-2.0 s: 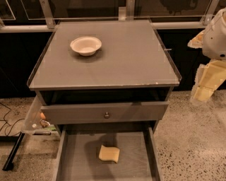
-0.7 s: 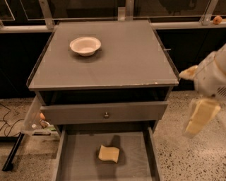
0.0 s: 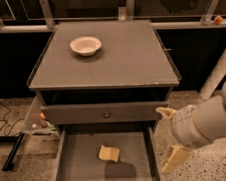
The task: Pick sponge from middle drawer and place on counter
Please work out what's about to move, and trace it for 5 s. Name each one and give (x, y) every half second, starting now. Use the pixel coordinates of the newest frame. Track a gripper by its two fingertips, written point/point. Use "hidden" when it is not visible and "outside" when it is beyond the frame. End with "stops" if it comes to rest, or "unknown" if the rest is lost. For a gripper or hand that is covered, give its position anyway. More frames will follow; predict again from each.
gripper with yellow fingers: (156, 110)/(164, 173) (147, 118)/(151, 179) (141, 126)/(141, 180) (135, 134)/(132, 180) (131, 137)/(126, 180) (129, 138)/(122, 179) (126, 139)/(118, 177) (122, 138)/(114, 175) (119, 136)/(110, 172) (116, 137)/(107, 171) (114, 139)/(106, 169)

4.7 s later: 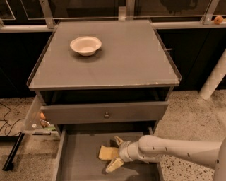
yellow sponge: (109, 154) (108, 154) (108, 155) (107, 155) (107, 156) (106, 156) (107, 155) (111, 152) (120, 144) (131, 132) (141, 110)
gripper with yellow fingers: (115, 137)/(106, 171) (113, 140)/(106, 168) (111, 144)/(105, 165) (109, 147)/(106, 162) (108, 148)/(106, 161) (108, 149)/(106, 161) (109, 148)/(106, 160) (112, 145)/(110, 157) (122, 137)/(119, 150) (133, 124)/(130, 138) (143, 101)/(141, 116)

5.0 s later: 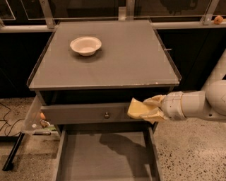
yellow sponge: (141, 110) (142, 108) (145, 98) (148, 77) (142, 60) (135, 49) (130, 46) (130, 48) (128, 53) (127, 56) (127, 57)
gripper with yellow fingers: (143, 101)/(141, 116) (144, 99)/(142, 114) (147, 89)/(144, 104) (149, 68)/(146, 84) (144, 51)/(141, 67) (136, 40)/(134, 54) (131, 37)/(130, 51) (131, 40)/(129, 52) (130, 45)/(127, 56) (129, 49)/(126, 59) (129, 49)/(126, 60)

